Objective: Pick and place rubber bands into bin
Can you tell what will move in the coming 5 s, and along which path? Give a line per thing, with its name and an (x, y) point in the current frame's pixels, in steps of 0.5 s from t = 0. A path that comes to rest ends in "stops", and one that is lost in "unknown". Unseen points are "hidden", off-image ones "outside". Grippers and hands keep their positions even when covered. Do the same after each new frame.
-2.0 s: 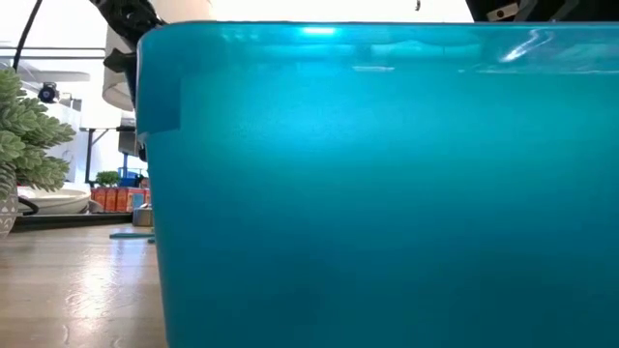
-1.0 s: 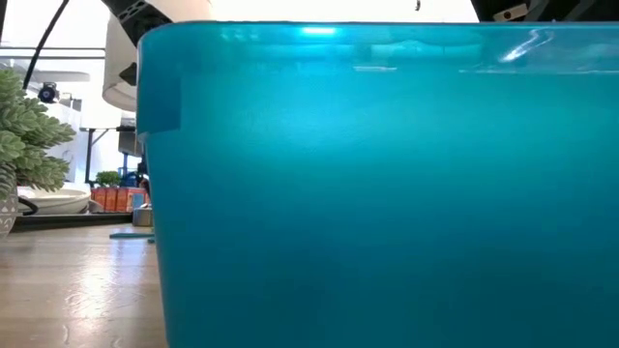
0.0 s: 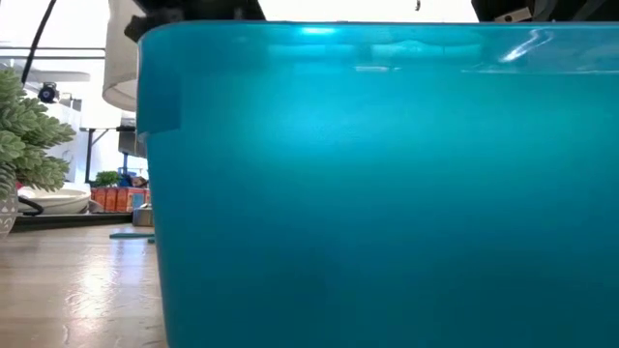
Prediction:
green rubber band: hidden hidden hidden hidden (389, 10) (420, 17) (424, 17) hidden hidden hidden hidden

